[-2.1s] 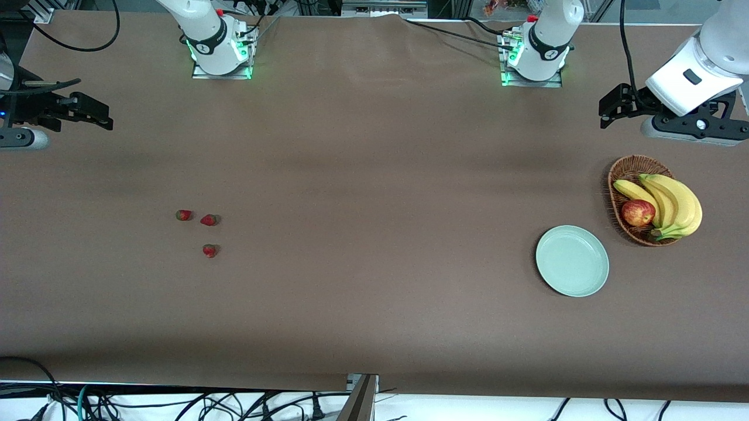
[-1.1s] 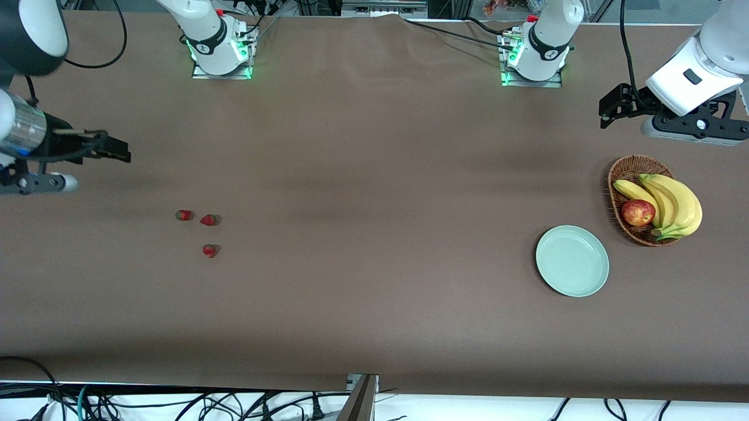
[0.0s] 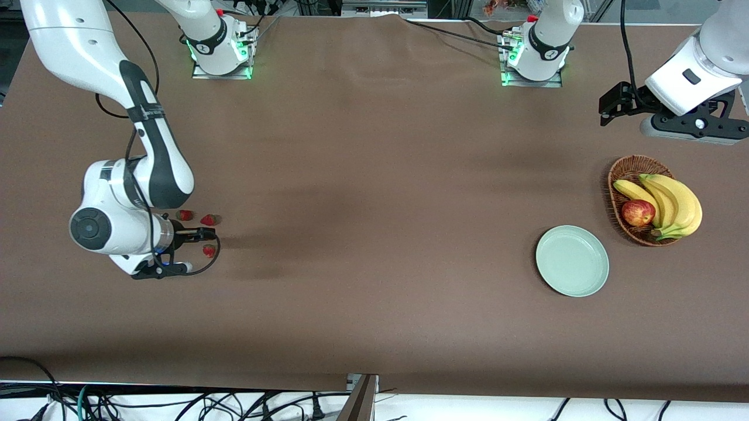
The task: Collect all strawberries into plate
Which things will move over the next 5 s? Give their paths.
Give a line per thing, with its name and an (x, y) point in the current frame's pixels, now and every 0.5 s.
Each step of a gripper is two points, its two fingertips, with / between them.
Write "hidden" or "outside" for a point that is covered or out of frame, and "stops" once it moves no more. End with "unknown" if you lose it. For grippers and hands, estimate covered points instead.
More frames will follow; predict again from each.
red strawberry: (208, 220) (208, 220) hidden (208, 220) (225, 223) (260, 227) (339, 215) (406, 204) (418, 201) stops
robot's left gripper: (603, 121)/(653, 127) (603, 121)/(653, 127) (603, 121)/(653, 127) (603, 121)/(653, 127) (603, 121)/(653, 127) (601, 121)/(651, 127) (601, 121)/(651, 127) (601, 121)/(651, 127) (598, 121)/(648, 128) (567, 127)/(612, 136) (486, 153)/(520, 169)
robot's right gripper: (177, 240)/(210, 237) (190, 233)/(220, 230) (196, 225)/(225, 222) (201, 220)/(222, 217) (207, 220)/(217, 219) (251, 227)/(262, 228) (343, 210)/(354, 213) (399, 202)/(409, 205) (403, 198)/(423, 202) (341, 225)/(373, 228) (248, 252)/(281, 249)

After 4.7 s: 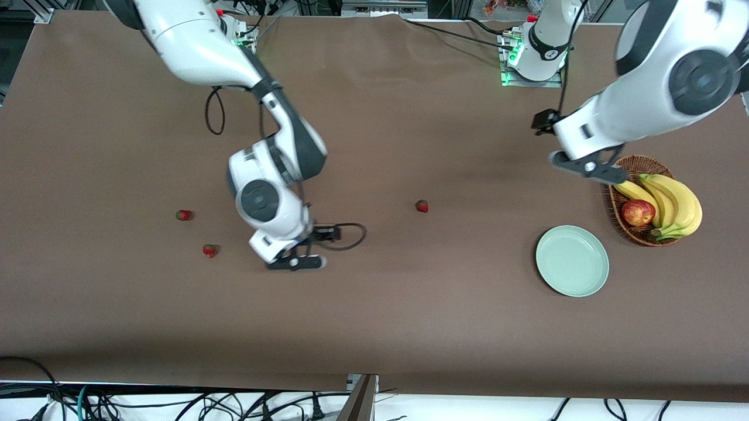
red strawberry: (209, 250) hidden hidden hidden hidden hidden hidden (346, 228) (392, 210) hidden hidden
robot's left gripper: (538, 131)/(579, 143) (452, 169)/(480, 190) (427, 191)/(445, 217) (425, 197)/(439, 223) (419, 195)/(432, 221) (417, 198)/(425, 215) (435, 200)/(441, 210) (502, 209)/(507, 220) (561, 226)/(563, 238) (558, 229)/(560, 252) (539, 212)/(540, 245)
robot's right gripper: (298, 240)/(331, 239) (221, 255)/(252, 252) (194, 252)/(225, 248) (198, 251)/(228, 247) (209, 250)/(220, 248) (236, 247)/(246, 246) (295, 234)/(305, 235) (346, 226)/(356, 229) (392, 210)/(401, 213) (416, 195)/(426, 197) (398, 205)/(425, 211)

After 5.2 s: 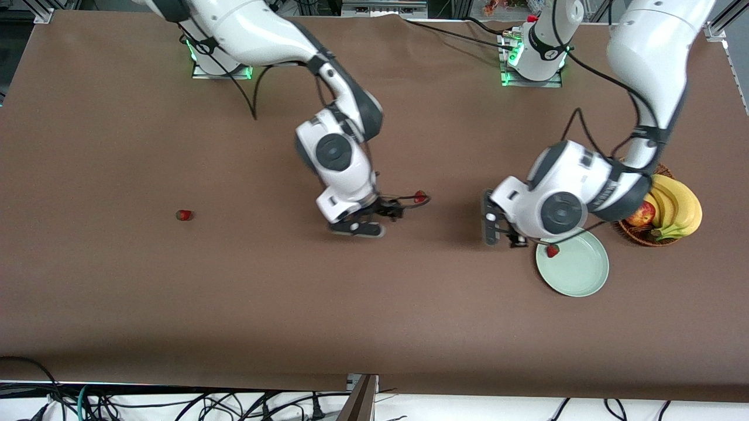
robot's left gripper: (510, 200)/(512, 234) (441, 182)/(444, 212) (422, 180)/(426, 208) (426, 192)/(427, 202) (422, 189)/(425, 207) (420, 195)/(422, 205) (424, 196)/(426, 206) (484, 211)/(487, 223) (548, 220)/(548, 232) (575, 225)/(575, 242) (568, 215)/(568, 248)
robot's right gripper: (363, 215)/(395, 219) (244, 235)/(279, 232) (187, 233)/(222, 230) (168, 225)/(200, 225) (168, 218)/(199, 218) (164, 214)/(194, 214) (163, 215)/(192, 214) (175, 215)/(189, 215) (188, 224)/(199, 224) (285, 218)/(295, 221) (377, 207)/(387, 212)

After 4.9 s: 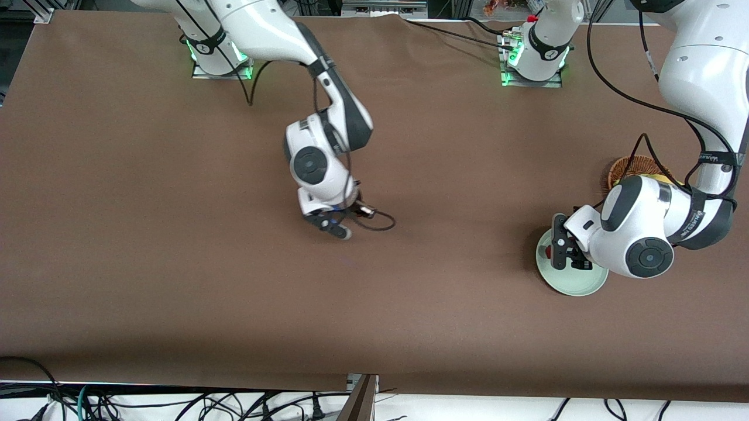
robot's left gripper: (572, 218)/(571, 250) (558, 208)/(559, 241) (556, 207)/(556, 241) (529, 202)/(531, 235) (467, 192)/(477, 223) (407, 179)/(420, 208) (402, 180)/(414, 207) (408, 185)/(415, 207) (412, 192)/(416, 201) (464, 186)/(469, 197) (539, 212)/(540, 223)
robot's right gripper: (356, 210)/(365, 214) (404, 200)/(413, 204) (402, 201)/(424, 209) (347, 218)/(380, 224) (249, 222)/(285, 223) (179, 214)/(218, 213) (117, 181)/(163, 178) (78, 137)/(125, 137) (57, 120)/(106, 120) (70, 122)/(118, 121) (70, 123)/(118, 122)

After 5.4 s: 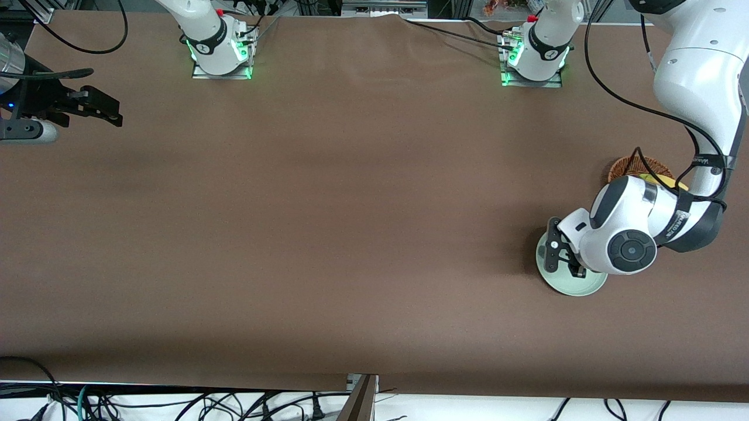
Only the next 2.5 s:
robot's left gripper: (572, 242)/(571, 254) (576, 243)/(572, 267) (584, 211)/(584, 246) (611, 173)/(637, 211) (616, 158)/(661, 179) (614, 145)/(662, 149)

